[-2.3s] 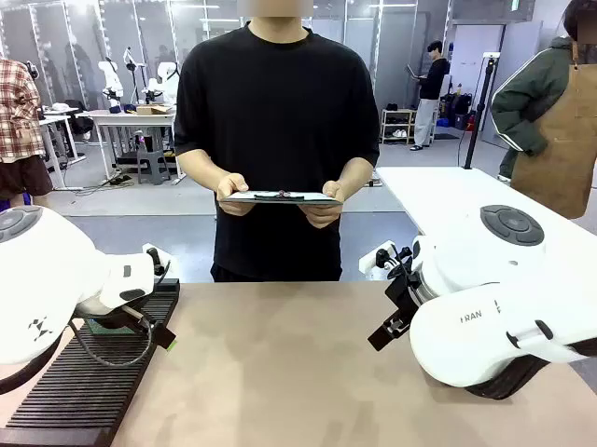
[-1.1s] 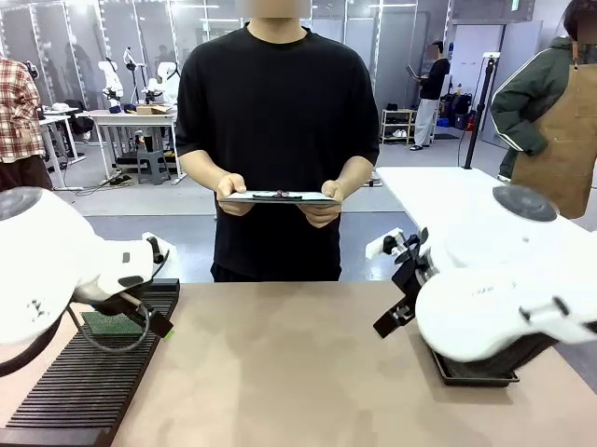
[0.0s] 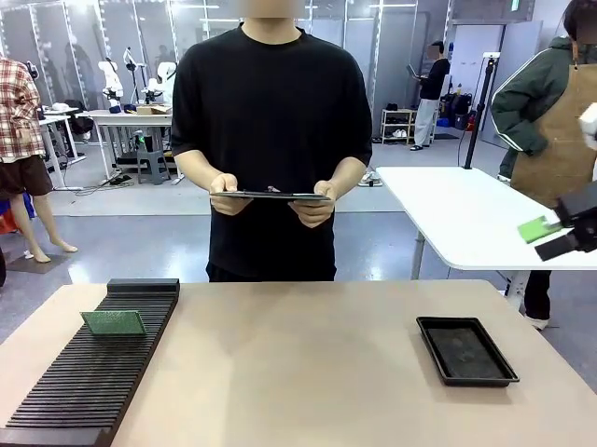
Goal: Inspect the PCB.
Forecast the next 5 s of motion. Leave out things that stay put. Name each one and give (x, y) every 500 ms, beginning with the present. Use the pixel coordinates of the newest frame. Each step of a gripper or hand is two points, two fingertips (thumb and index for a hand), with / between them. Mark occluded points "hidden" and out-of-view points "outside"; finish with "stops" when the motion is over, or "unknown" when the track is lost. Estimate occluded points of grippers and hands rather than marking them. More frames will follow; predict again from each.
robot's left gripper: outside outside outside outside outside outside (34, 298)/(32, 261) (35, 297)/(34, 260) (53, 314)/(75, 273) (72, 329)/(93, 292) (90, 338)/(108, 305)
robot's right gripper: (541, 256)/(528, 235) outside outside stops

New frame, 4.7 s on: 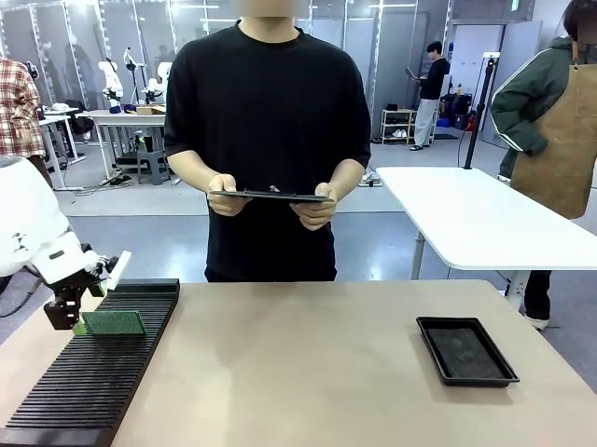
green circuit board: (114, 323) (114, 323) (114, 323) (111, 317) (114, 299) (127, 270) (149, 255) (177, 266) (182, 268) stops
clipboard with paper: (271, 196) (276, 196) (278, 196) (280, 196) (282, 196) (282, 196) (285, 197) (293, 196) (303, 194) (311, 193) (319, 193)
hand on the left: (231, 190)/(246, 198) (235, 190)/(249, 199) (237, 190)/(252, 199) (239, 190)/(253, 199) (240, 190)/(253, 200) (237, 190)/(250, 201) (240, 191)/(251, 202) (245, 191)/(258, 203) (245, 197)/(260, 209) (229, 208)/(247, 218) (214, 220)/(234, 228)
hand on the right: (319, 194)/(296, 205) (323, 193)/(300, 205) (325, 193)/(303, 206) (327, 193)/(305, 205) (327, 192)/(305, 205) (321, 191)/(301, 204) (311, 193)/(298, 205) (318, 191)/(306, 203) (329, 188)/(313, 199) (336, 189)/(320, 199) (342, 189)/(326, 198)
robot's left gripper: (81, 332)/(100, 298) (97, 336)/(108, 316) (100, 332)/(106, 322) (100, 326)/(100, 325) (92, 301)/(93, 300) (107, 284)/(107, 283) (148, 268)/(148, 269) (187, 279)/(187, 280) stops

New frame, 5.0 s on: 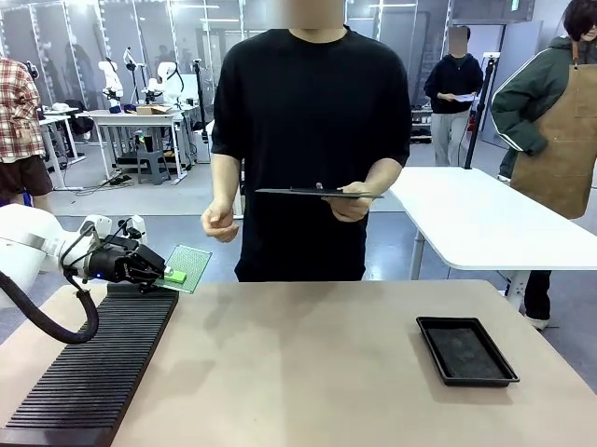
green circuit board: (184, 269) (184, 269) (184, 269) (184, 269) (187, 267) (199, 255) (220, 225) (253, 187) (293, 166) (313, 160) (303, 171)
clipboard with paper: (319, 193) (327, 186) (329, 182) (321, 182) (315, 185) (313, 194) (310, 209) (308, 212) (307, 206) (307, 204) (301, 203)
hand on the left: (214, 220)/(234, 228) (191, 237)/(211, 244) (180, 249)/(198, 254) (184, 252)/(198, 254) (188, 250)/(202, 251) (200, 238)/(213, 241) (220, 212)/(230, 219) (247, 177)/(257, 191) (277, 156)/(293, 170) (293, 153)/(311, 163) (282, 164)/(298, 174)
hand on the right: (342, 189)/(326, 198) (342, 181)/(326, 192) (338, 177)/(323, 188) (329, 177)/(315, 188) (323, 180)/(309, 190) (327, 188)/(317, 201) (333, 199)/(330, 217) (333, 201)/(330, 219) (332, 199)/(329, 214) (332, 197)/(329, 212) (329, 197)/(325, 212)
robot's left gripper: (186, 278)/(186, 279) (186, 278)/(186, 279) (186, 278)/(186, 279) (186, 278)/(186, 279) (186, 274)/(186, 283) (179, 264)/(181, 289) (178, 264)/(180, 289) (177, 264)/(179, 290) (177, 264)/(179, 290) (170, 256)/(173, 283) (42, 227)/(54, 262)

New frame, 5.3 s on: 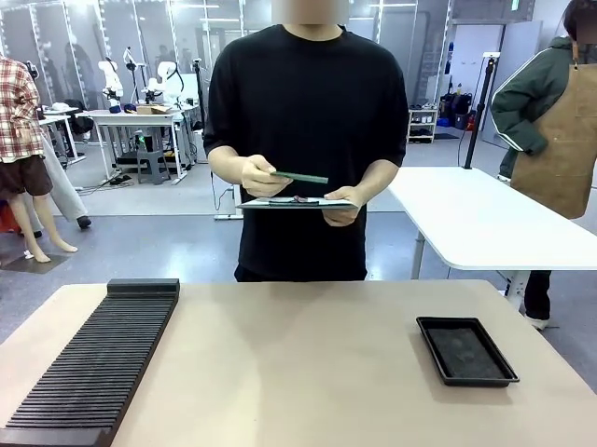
green circuit board: (298, 177) (289, 163) (288, 163) (292, 176) (329, 165) (342, 142) (354, 141) (356, 191) (347, 215) (342, 224) (350, 225)
clipboard with paper: (298, 203) (296, 203) (293, 204) (295, 204) (309, 206) (316, 203) (322, 208) (321, 219) (319, 223) (319, 228) (331, 229)
hand on the left: (275, 170)/(291, 180) (265, 157)/(278, 157) (272, 143)/(278, 164) (278, 168)/(282, 176) (307, 156)/(319, 154) (315, 136)/(328, 134) (329, 138)/(339, 142) (343, 183)/(336, 201) (336, 203)/(326, 224) (331, 212)/(324, 234) (341, 215)/(332, 236)
hand on the right: (326, 197)/(323, 211) (324, 196)/(321, 212) (321, 197)/(319, 213) (323, 196)/(321, 212) (333, 198)/(328, 216) (342, 198)/(337, 213) (346, 202)/(342, 218) (341, 209)/(337, 229) (336, 212)/(334, 233) (335, 215)/(336, 236) (348, 215)/(349, 237)
robot's right gripper: outside outside outside outside outside outside outside outside outside (581, 281)/(574, 231) (496, 253)/(488, 193)

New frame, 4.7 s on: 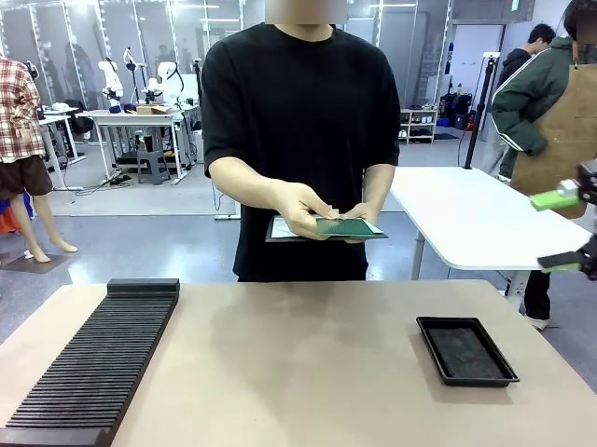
clipboard with paper: (324, 228) (336, 229) (335, 227) (337, 226) (338, 226) (338, 225) (338, 224) (339, 225) (339, 224) (335, 224) (320, 229)
hand on the left: (336, 215)/(327, 237) (345, 214)/(335, 236) (347, 214)/(337, 234) (348, 214)/(337, 235) (347, 213)/(336, 235) (343, 211)/(332, 234) (340, 210)/(329, 234) (340, 210)/(329, 235) (340, 210)/(329, 235) (340, 210)/(329, 235) (325, 200)/(332, 245)
hand on the right: (340, 216)/(341, 237) (353, 215)/(354, 237) (353, 214)/(353, 237) (354, 214)/(354, 237) (355, 214)/(356, 236) (356, 213)/(356, 236) (356, 212)/(356, 236) (357, 212)/(357, 236) (357, 212)/(357, 236) (353, 211)/(354, 235) (336, 211)/(342, 233)
robot's right gripper: (545, 267)/(538, 210) (468, 254)/(459, 194) (391, 270)/(384, 211) (359, 259)/(354, 201) (334, 229)/(334, 224) (330, 232)/(330, 225) (327, 231)/(327, 230) stops

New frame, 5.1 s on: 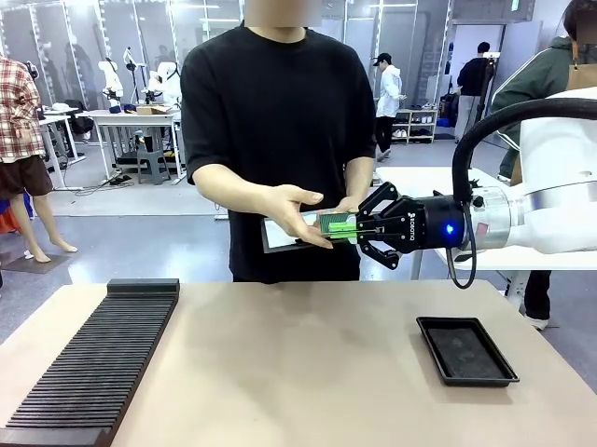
green circuit board: (350, 223) (350, 223) (350, 223) (378, 238) (423, 263) (450, 292) (463, 314) (457, 326) (454, 337) (455, 342) (457, 347)
clipboard with paper: (317, 230) (312, 229) (312, 225) (313, 216) (310, 210) (297, 206) (277, 209) (280, 210) stops
hand on the left: (322, 197)/(332, 247) (299, 202)/(310, 238) (274, 204)/(277, 211) (266, 200)/(266, 211) (270, 197)/(266, 215) (261, 195)/(262, 212) (243, 197)/(245, 216) (244, 200)/(246, 218) stops
hand on the right: (333, 210)/(340, 233) (327, 210)/(335, 232) (329, 210)/(336, 231) (332, 205)/(333, 225) (331, 201)/(329, 221) (320, 199)/(317, 215) (302, 201)/(300, 218) stops
robot's right gripper: (328, 232)/(328, 230) (328, 232)/(328, 230) (328, 232)/(328, 230) (348, 252)/(348, 251) (409, 284)/(409, 283) (443, 315)/(442, 314) (457, 337)/(456, 336) (453, 349)/(452, 349) (460, 358)/(446, 351) (479, 355)/(443, 341) (495, 347)/(453, 336)

